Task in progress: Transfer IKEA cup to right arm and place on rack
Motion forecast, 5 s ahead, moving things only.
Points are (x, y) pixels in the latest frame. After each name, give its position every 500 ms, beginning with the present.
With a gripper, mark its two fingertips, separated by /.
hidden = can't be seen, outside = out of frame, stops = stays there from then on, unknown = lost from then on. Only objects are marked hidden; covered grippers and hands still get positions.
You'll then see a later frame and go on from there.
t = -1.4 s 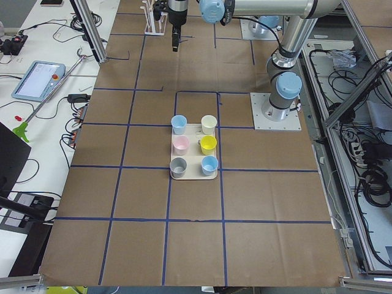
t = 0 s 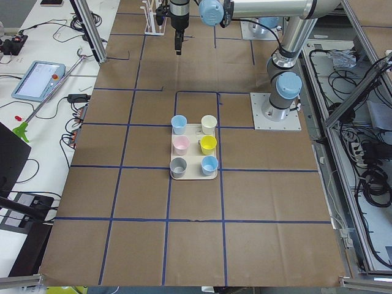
light blue cup: (179, 124) (179, 124) (179, 124) (179, 124) (179, 124) (179, 124) (179, 124) (179, 125) (179, 125) (178, 123) (175, 117)
robot's left gripper: (179, 55)/(181, 43) (179, 56)/(181, 43) (178, 60)/(180, 47) (177, 80)/(178, 66) (176, 93)/(177, 78) (174, 111)/(175, 96) (175, 120)/(177, 106) (180, 123)/(181, 109) (179, 125)/(179, 113) (179, 124)/(179, 120) (178, 117)/(178, 117)
robot's right gripper: outside outside outside outside outside outside outside outside outside (187, 1)/outside (179, 1)/(186, 3)

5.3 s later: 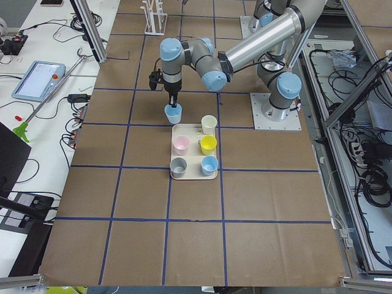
light blue cup: (173, 113) (165, 85) (156, 57) (149, 32) (158, 25) (171, 24) (178, 24) stops
robot's left gripper: (174, 106)/(174, 105) (165, 74)/(165, 74) (160, 48)/(160, 47) (152, 25)/(153, 25) (164, 21)/(164, 20) (179, 22)/(179, 22) (186, 20)/(186, 20) stops
robot's right gripper: (177, 1)/(184, 5) (178, 1)/(183, 8) outside/(183, 10) (179, 5)/(187, 16) (179, 6)/(187, 17) (179, 8)/(188, 20) (178, 15)/(188, 27) (176, 13)/(185, 25) (176, 18)/(186, 29) (175, 17)/(185, 29) (173, 16)/(184, 28)

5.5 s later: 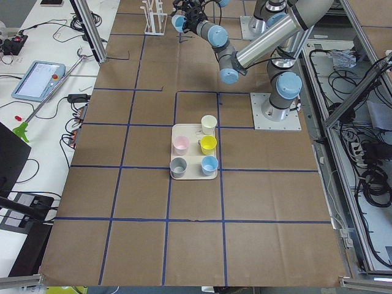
light blue cup: (179, 23) (180, 23) (180, 23) (179, 22) (173, 15) hidden hidden hidden hidden (142, 0) (143, 0)
robot's left gripper: (186, 20)/(186, 19) (186, 20)/(186, 19) (185, 19)/(185, 19) (179, 25)/(190, 16) (172, 34)/(183, 22) (160, 52)/(167, 37) (158, 65)/(161, 50) (173, 66)/(173, 53) (188, 63)/(186, 51) (197, 58)/(195, 45) (202, 66)/(201, 54)
robot's right gripper: (172, 18)/(183, 29) (173, 20)/(182, 30) (173, 21)/(181, 29) (173, 20)/(181, 29) (167, 14)/(175, 23) (157, 0)/(162, 8) outside outside outside outside outside

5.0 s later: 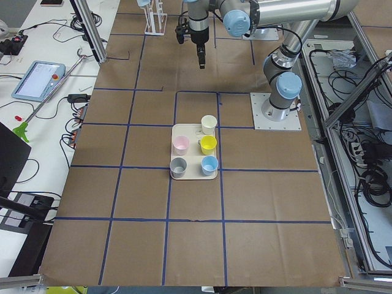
light blue cup: (143, 0) (144, 5) (144, 10) (144, 13) stops
cream cup: (209, 124) (209, 124) (209, 124) (209, 124) (209, 125) (209, 125) (209, 125) (206, 124) (197, 111) (182, 86) (168, 61)
robot's left gripper: (202, 68)/(201, 55) (207, 91)/(206, 77) (204, 106)/(204, 92) (202, 118)/(202, 105) (206, 122)/(206, 109) (210, 125)/(209, 112) (209, 125)/(208, 115) (207, 120)/(207, 119) (200, 112)/(200, 111) (191, 94)/(191, 93) (171, 59)/(171, 59)
robot's right gripper: outside (139, 2)/outside (139, 4)/outside (138, 0)/outside outside outside outside outside/(176, 4) outside/(176, 11) (168, 1)/(174, 14) outside/(183, 9)

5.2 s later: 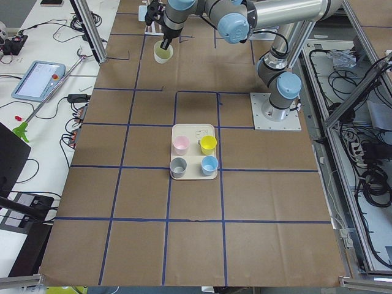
cream cup: (163, 52) (166, 44) (170, 35) (177, 30) (186, 29) (188, 28) stops
robot's left gripper: (167, 47)/(167, 47) (164, 29)/(164, 29) (170, 26)/(170, 26) (185, 29)/(186, 28) (193, 28)/(193, 27) (195, 25)/(196, 25) stops
robot's right gripper: outside/(187, 8) outside/(191, 8) outside/(193, 12) (187, 0)/(194, 15) (189, 7)/(197, 21) (189, 12)/(198, 25) (186, 15)/(196, 28) (183, 16)/(193, 29) (182, 19)/(192, 32) (182, 21)/(192, 33) (183, 23)/(190, 33)

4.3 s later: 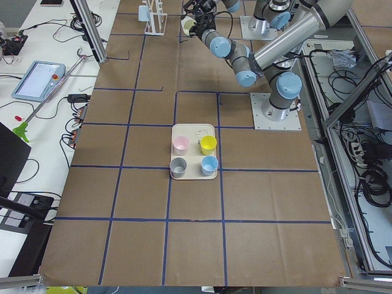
cream cup: (189, 26) (189, 26) (187, 25) (183, 22) (179, 19) (165, 9) hidden hidden hidden hidden hidden
robot's left gripper: (195, 24)/(196, 24) (195, 24)/(196, 24) (195, 24)/(196, 23) (189, 27)/(203, 21) (179, 36)/(193, 27) (166, 56)/(175, 42) (166, 75)/(169, 59) (177, 79)/(176, 65) (191, 70)/(189, 57) (197, 63)/(196, 51) (198, 63)/(197, 51)
robot's right gripper: (182, 21)/(192, 33) (183, 23)/(191, 33) (183, 23)/(190, 32) (183, 23)/(190, 32) (178, 19)/(185, 29) (156, 0)/(162, 11) outside outside outside outside outside

